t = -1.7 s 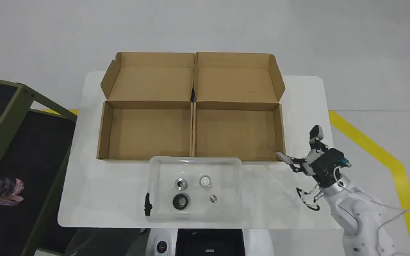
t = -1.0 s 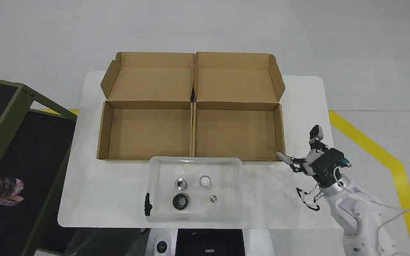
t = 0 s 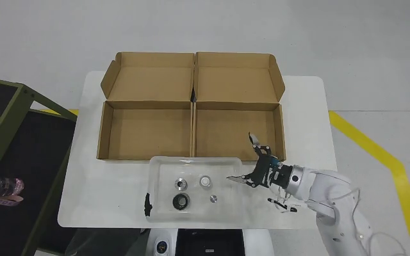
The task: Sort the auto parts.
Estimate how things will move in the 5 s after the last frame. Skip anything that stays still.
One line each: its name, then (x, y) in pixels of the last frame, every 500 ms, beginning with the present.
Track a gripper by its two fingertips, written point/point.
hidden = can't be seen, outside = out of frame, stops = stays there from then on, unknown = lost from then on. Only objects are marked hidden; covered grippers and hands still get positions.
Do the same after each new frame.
small clear bottle with white cap: (205, 182) (205, 182) (205, 182) (205, 182) (205, 182) (203, 180) (201, 177) (202, 159) (207, 141) (212, 123) (212, 118)
robot's right gripper: (228, 180)/(246, 135) (212, 194)/(222, 147) (202, 210)/(204, 163) (200, 210)/(202, 165) (198, 195)/(200, 168) (198, 185)/(199, 173) (194, 183)/(195, 169) (196, 164)/(198, 149) (200, 150)/(203, 136) (206, 126)/(210, 115) (205, 121)/(209, 111)

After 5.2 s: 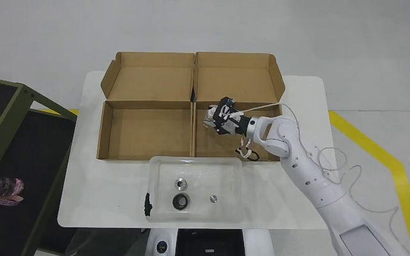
robot's right gripper: (204, 120)/(208, 111) (204, 120)/(209, 111) (201, 132)/(219, 98) (203, 157)/(218, 115) (204, 191)/(214, 142) (206, 207)/(212, 160) (210, 211)/(214, 165) (211, 214)/(213, 170) (212, 216)/(212, 173) (210, 210)/(210, 186) (208, 200)/(208, 195)

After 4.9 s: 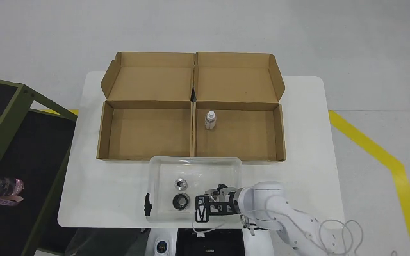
small silver metal part: (211, 198) (204, 193) (195, 181) (192, 169) (198, 154) (209, 139) (221, 130) (225, 125) hidden (225, 125) (225, 125)
robot's right gripper: (209, 200)/(209, 195) (200, 194)/(200, 188) (191, 181)/(191, 175) (186, 171)/(187, 165) (190, 158)/(192, 152) (203, 141)/(205, 135) (216, 130)/(218, 125) (221, 126)/(223, 122) (220, 131)/(225, 118) (218, 138)/(231, 109) (210, 157)/(222, 120)

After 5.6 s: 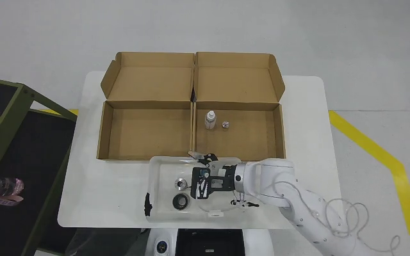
silver metal cylindrical bushing: (181, 184) (181, 184) (181, 184) (181, 184) (181, 184) hidden hidden (179, 180) (180, 173) (183, 162) (187, 145)
robot's right gripper: (187, 190)/(191, 151) (179, 195)/(179, 162) (178, 192)/(178, 166) (182, 192)/(182, 166) (181, 192)/(180, 168) (178, 192)/(177, 171) (177, 193)/(176, 173) (174, 187)/(173, 176) (170, 183)/(170, 170) (177, 167)/(179, 153) (181, 150)/(184, 136)

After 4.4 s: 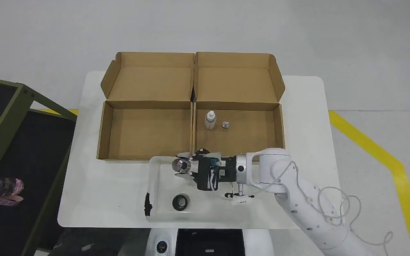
silver metal cylindrical bushing: (181, 166) (188, 147) (181, 135) (174, 125) hidden hidden hidden hidden hidden hidden (176, 121)
robot's right gripper: (176, 172)/(177, 158) (182, 152)/(185, 139) (174, 141)/(178, 128) (168, 128)/(171, 117) (165, 122)/(168, 111) (168, 123)/(171, 113) (169, 125)/(173, 112) (162, 123)/(167, 106) (151, 141)/(153, 118) (159, 175)/(159, 147) (165, 199)/(163, 170)

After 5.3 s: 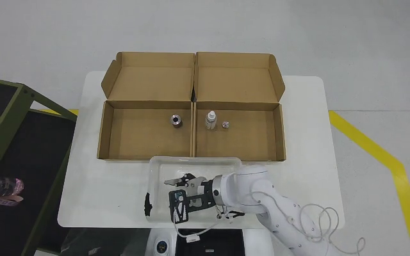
black ring bearing: (181, 202) (181, 202) (181, 202) (180, 201) (178, 200) (172, 196) (169, 185) (166, 170) (167, 150) (169, 135) (168, 133)
robot's right gripper: (171, 207)/(168, 179) (178, 213)/(175, 185) (180, 217)/(177, 187) (180, 214)/(176, 186) (176, 212)/(174, 189) (170, 206)/(168, 187) (166, 195)/(165, 175) (161, 182)/(161, 160) (163, 161)/(165, 140) (163, 143)/(167, 124) (164, 142)/(167, 126)

